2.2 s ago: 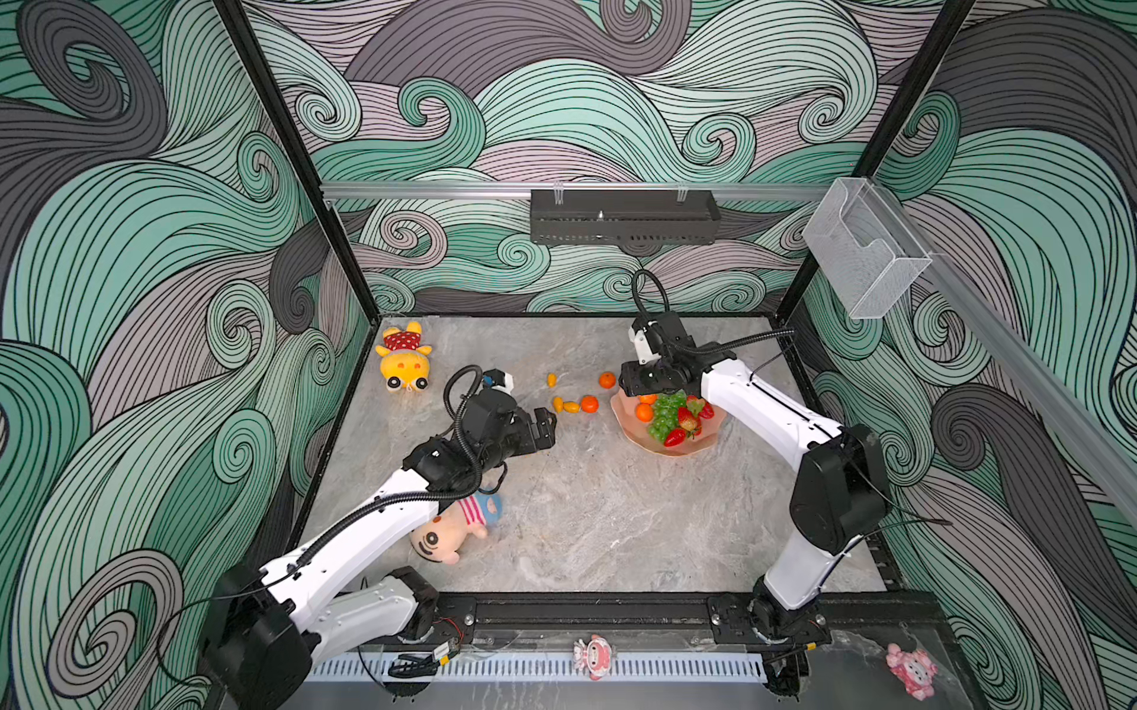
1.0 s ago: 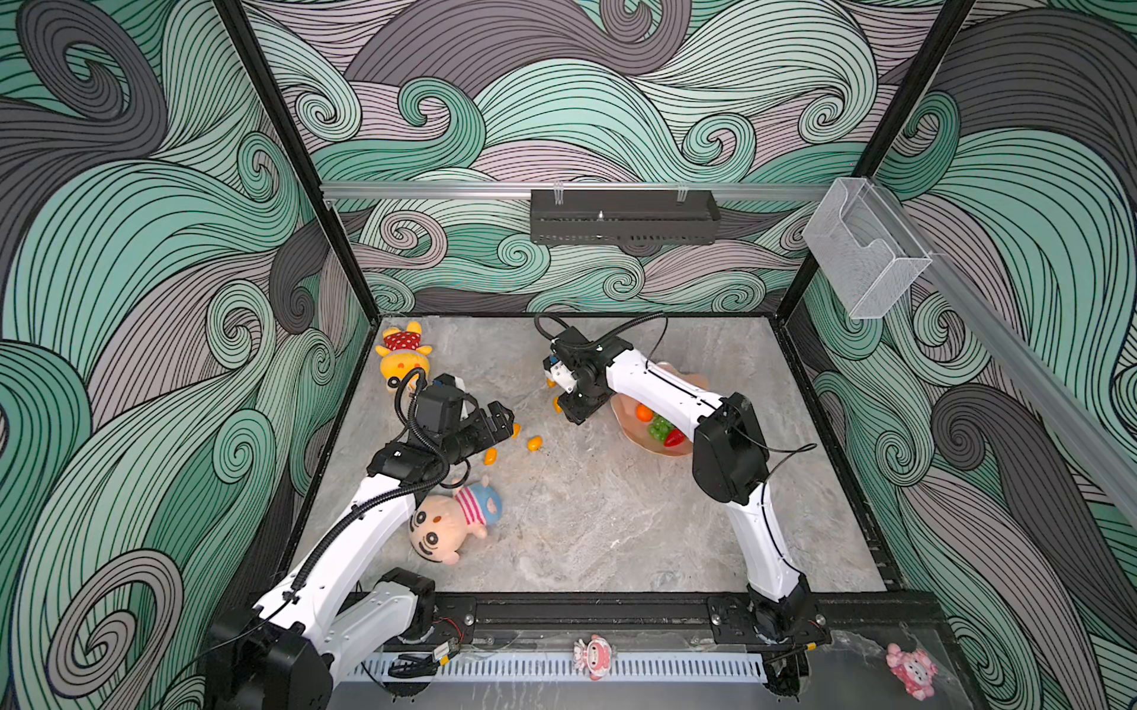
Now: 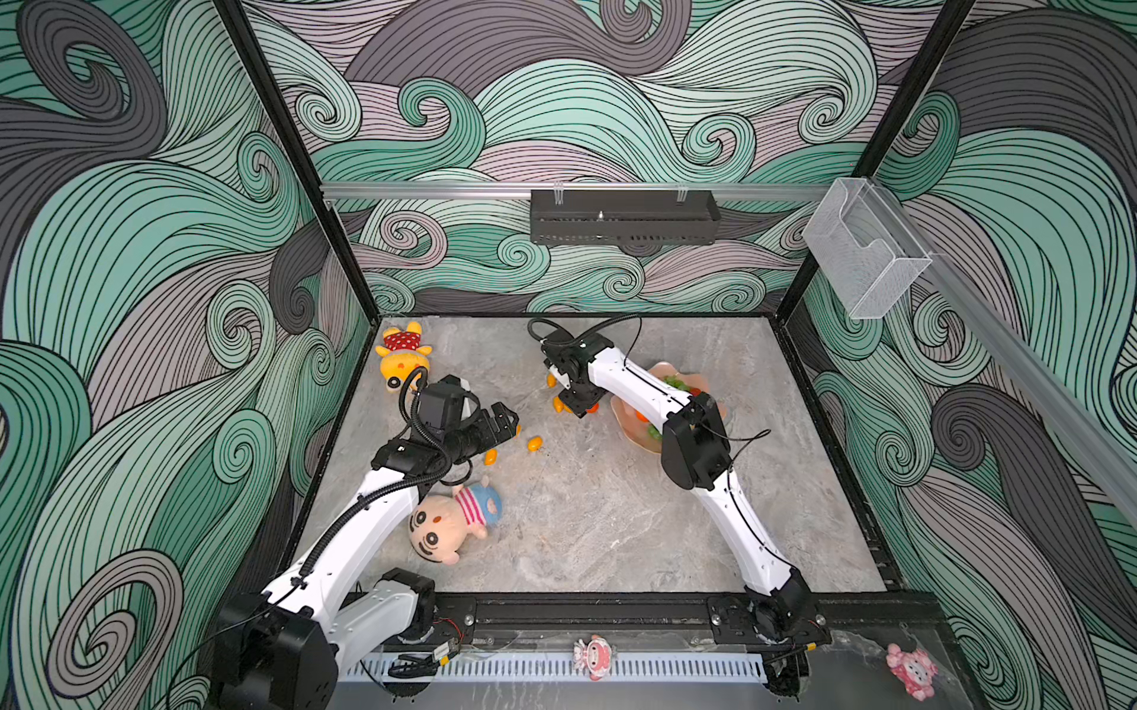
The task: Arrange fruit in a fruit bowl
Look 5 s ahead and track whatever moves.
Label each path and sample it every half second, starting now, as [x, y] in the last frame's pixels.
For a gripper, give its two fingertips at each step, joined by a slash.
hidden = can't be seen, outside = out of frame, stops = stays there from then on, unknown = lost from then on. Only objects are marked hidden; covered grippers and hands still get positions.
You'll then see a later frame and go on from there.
round orange: [592, 406] hidden hidden hidden [596, 414] [599, 415] hidden hidden hidden [643, 424] [643, 424]
robot's left gripper: [481, 437]/[517, 417] [485, 438]/[521, 418] [486, 439]/[521, 419] [482, 442]/[518, 423] [483, 444]/[518, 424] [490, 445]/[524, 426] [519, 427]/[554, 412] [555, 420]/[592, 411] [576, 428]/[615, 423] [572, 431]/[612, 426] [551, 427]/[592, 422]
robot's right gripper: [580, 410]/[594, 396] [582, 414]/[596, 400] [583, 410]/[596, 399] [584, 414]/[595, 404] [587, 419]/[599, 409] [591, 416]/[603, 407] [608, 408]/[621, 399] [635, 420]/[650, 414] [635, 423]/[650, 418] [634, 426]/[653, 419] [635, 417]/[654, 411]

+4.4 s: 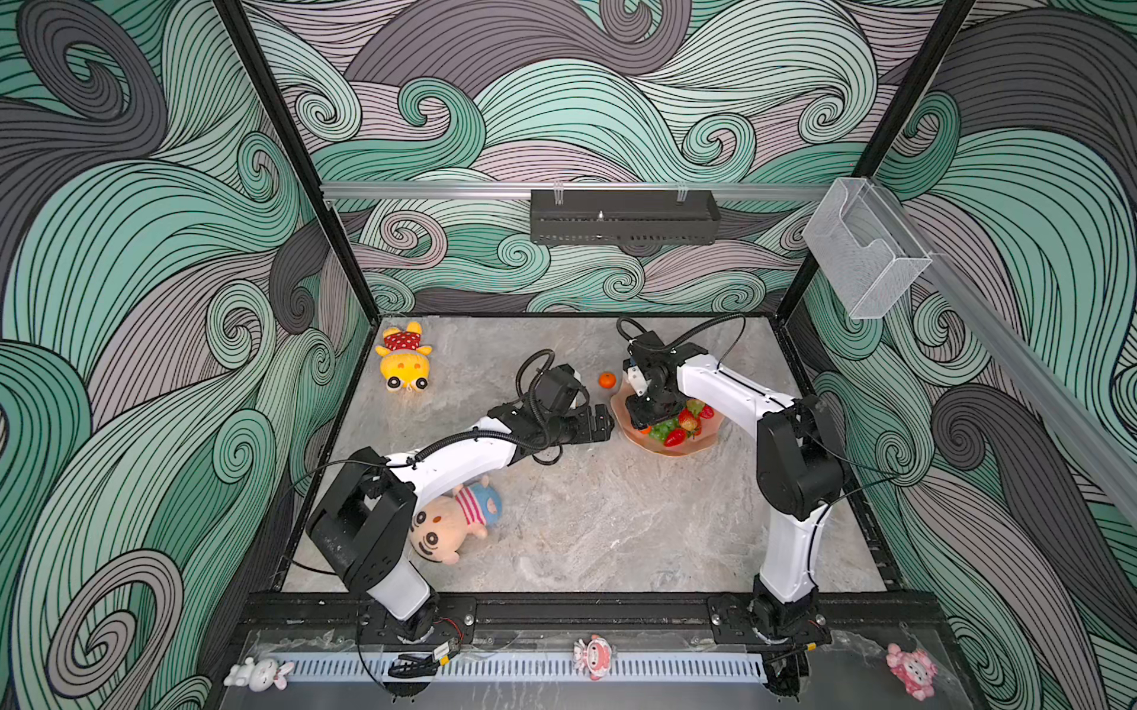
robot's left gripper: [574, 428]/[614, 423] [560, 427]/[601, 423] [510, 426]/[552, 418] [503, 418]/[543, 407] [502, 394]/[539, 379] [503, 393]/[536, 377] [506, 395]/[538, 380] [507, 395]/[539, 380] [505, 398]/[537, 383] [490, 414]/[523, 399] [501, 433]/[535, 419]
robot's right gripper: [634, 426]/[652, 419] [636, 423]/[654, 417] [627, 402]/[645, 397] [600, 379]/[618, 374] [591, 371]/[609, 364] [599, 373]/[618, 365] [596, 379]/[615, 372] [600, 385]/[616, 379] [600, 385]/[613, 380] [584, 375]/[598, 370] [602, 400]/[616, 395]

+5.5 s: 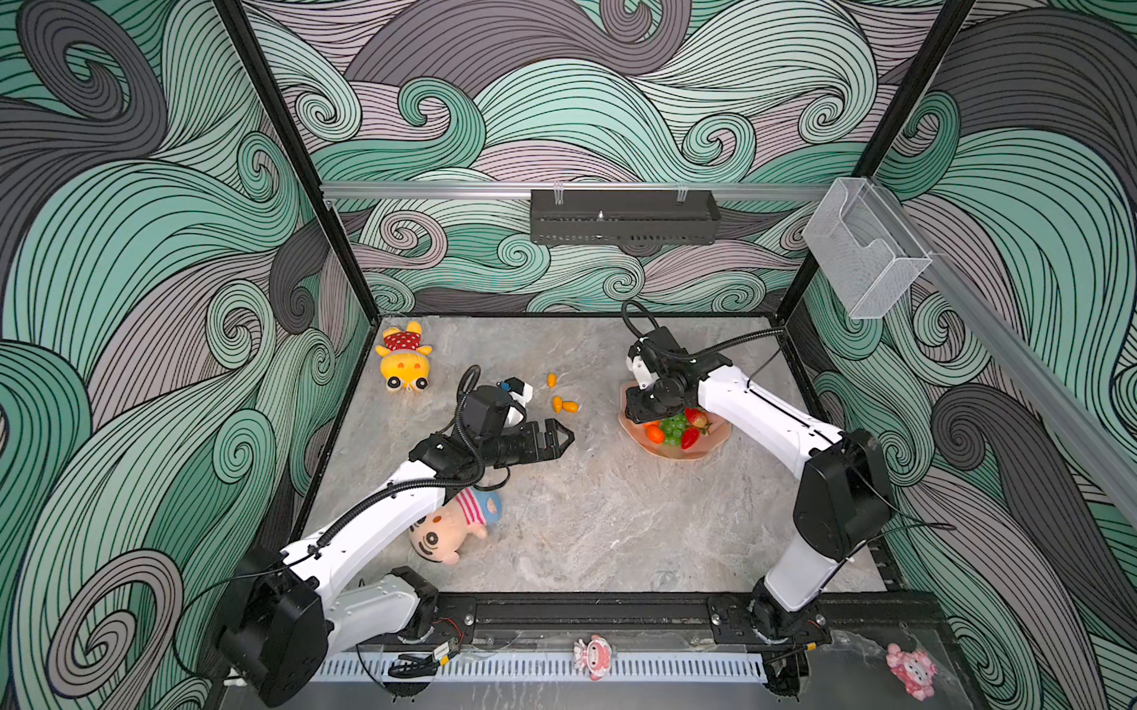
robot's left gripper: [538, 444]/[573, 436] [549, 438]/[587, 431] [565, 418]/[603, 411] [568, 412]/[607, 405] [566, 413]/[606, 406] [560, 419]/[600, 413] [527, 415]/[571, 409] [479, 431]/[521, 418] [472, 439]/[508, 418] stops
robot's right gripper: [628, 415]/[642, 412] [644, 414]/[659, 413] [647, 405]/[661, 404] [643, 397]/[658, 396] [644, 407]/[662, 406] [645, 408]/[664, 406] [634, 395]/[655, 390] [579, 409]/[596, 401] [565, 407]/[580, 398] stops

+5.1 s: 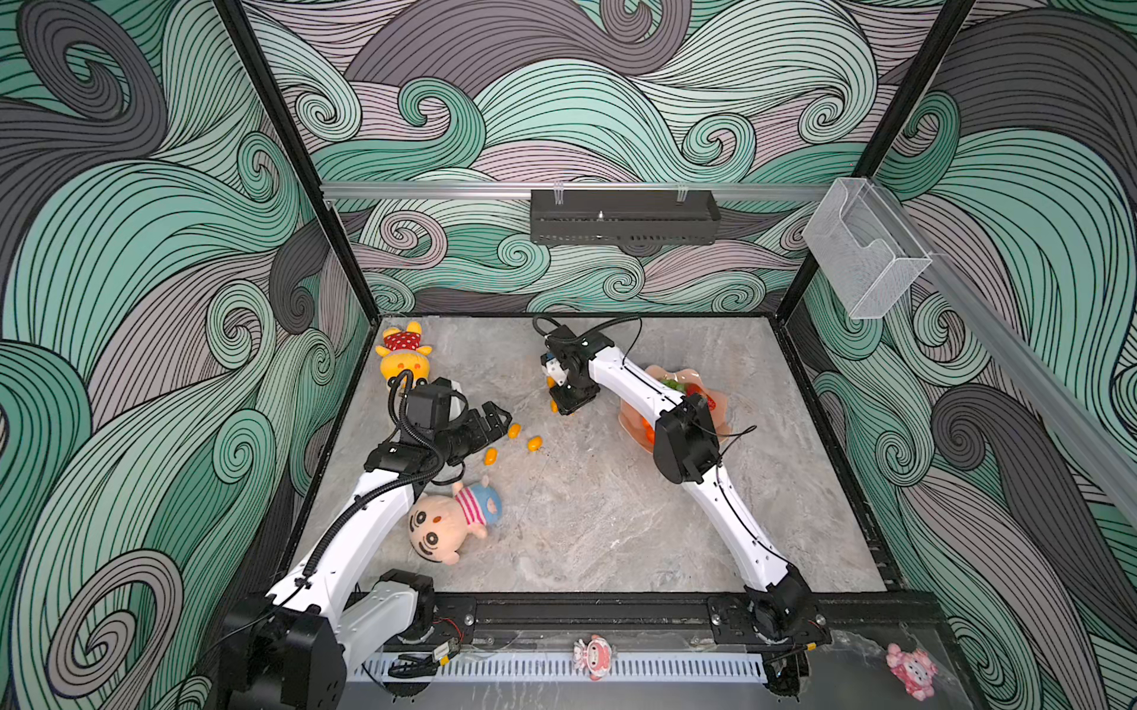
robot's left gripper: [477, 438]/[510, 416] [478, 439]/[511, 418] [485, 440]/[518, 420] [517, 441]/[550, 425] [553, 425]/[588, 414] [550, 429]/[586, 417] [524, 430]/[562, 420] [493, 446]/[533, 434] [470, 444]/[506, 424] [463, 446]/[496, 423] [465, 445]/[497, 422]
robot's right gripper: [562, 412]/[574, 405] [565, 413]/[573, 408] [578, 428]/[587, 423] [625, 414]/[634, 411] [635, 419]/[644, 417] [631, 424]/[644, 422] [625, 416]/[638, 413] [577, 441]/[592, 436] [539, 446]/[553, 442] [527, 437]/[544, 432] [529, 442]/[548, 435]

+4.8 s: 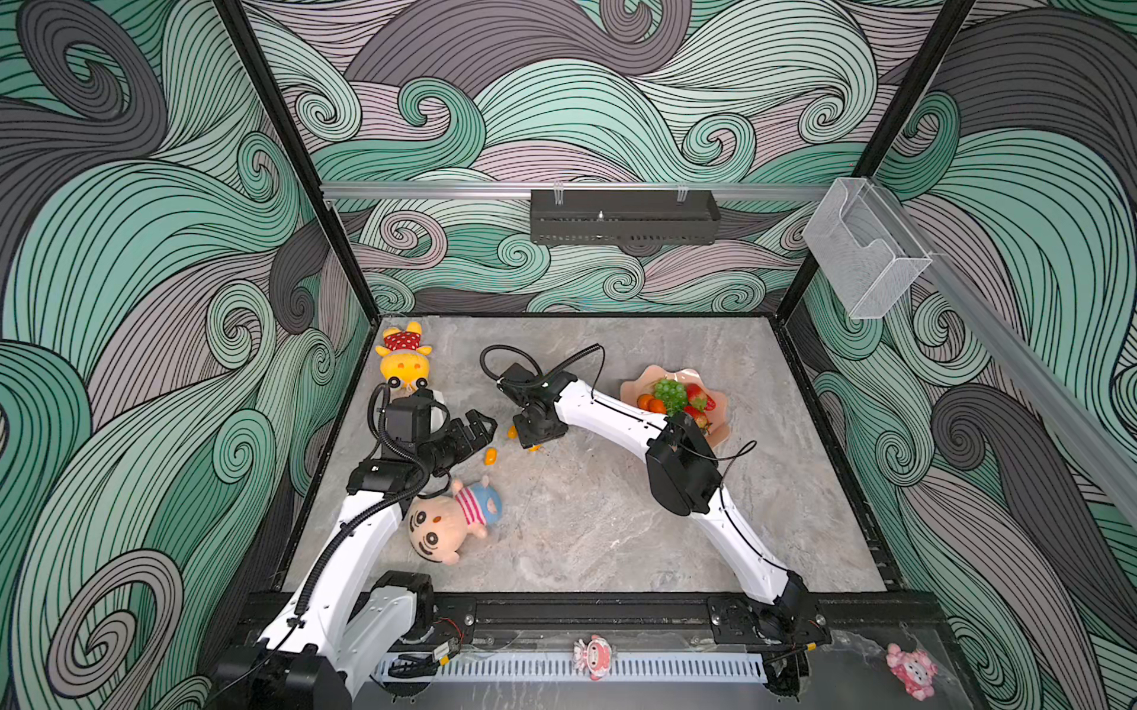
small yellow-orange kumquat: [533, 444] hidden hidden hidden hidden hidden hidden hidden hidden [634, 412] [638, 412]
robot's left gripper: [464, 446]/[496, 423] [466, 445]/[497, 422] [466, 445]/[497, 422] [467, 446]/[498, 423] [476, 451]/[506, 428] [500, 459]/[532, 440] [531, 437]/[565, 422] [548, 436]/[582, 423] [546, 437]/[581, 424] [541, 436]/[576, 424] [520, 437]/[559, 426]
robot's right gripper: [527, 440]/[546, 434] [532, 446]/[550, 440] [531, 446]/[546, 441] [532, 445]/[543, 441] [543, 455]/[552, 452] [574, 452]/[583, 450] [620, 434]/[629, 434] [633, 418]/[641, 419] [624, 406]/[633, 407] [622, 405]/[636, 406] [628, 395]/[642, 397]

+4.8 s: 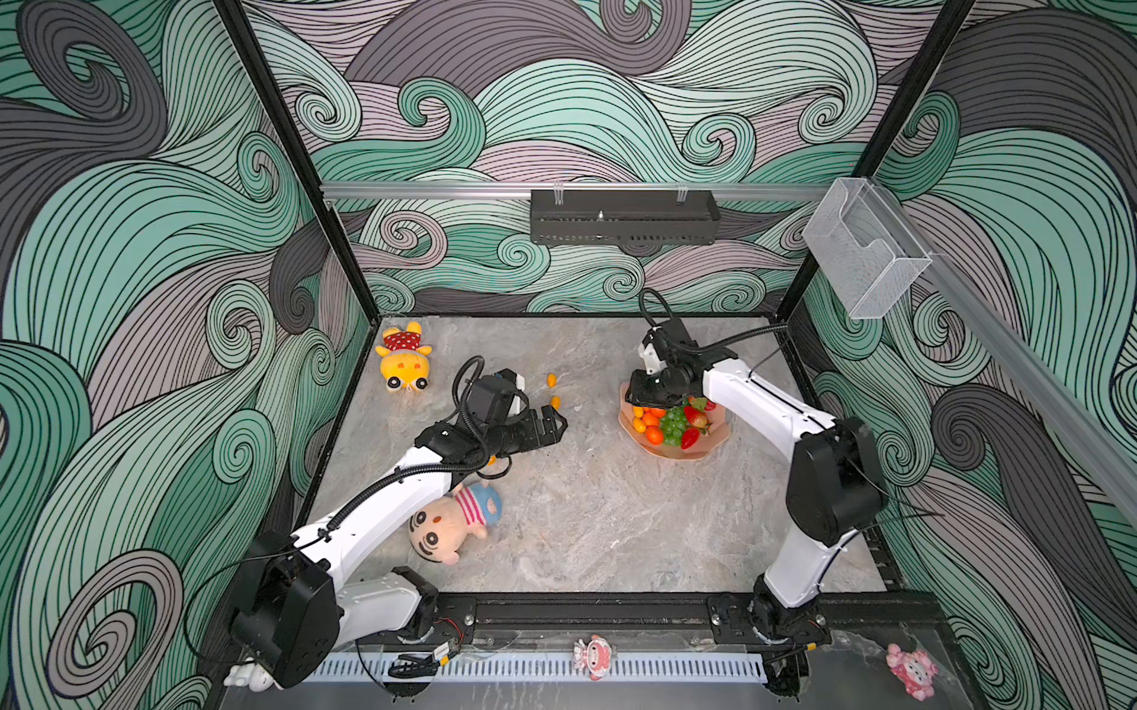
robot's left gripper: [529, 435]/[567, 424] [494, 443]/[535, 431] [451, 450]/[493, 431] [437, 450]/[476, 425] [427, 448]/[461, 418] [422, 449]/[454, 417] [423, 450]/[454, 418] [424, 451]/[455, 420] [431, 452]/[460, 422] [458, 454]/[490, 431] [497, 451]/[531, 435]
robot's right gripper: [626, 399]/[641, 400] [615, 411]/[632, 410] [564, 433]/[580, 429] [522, 440]/[535, 436] [492, 446]/[506, 442] [480, 455]/[500, 448] [482, 459]/[500, 453] [487, 459]/[498, 455] [507, 461]/[516, 458] [562, 467]/[571, 465] [598, 443]/[607, 443]

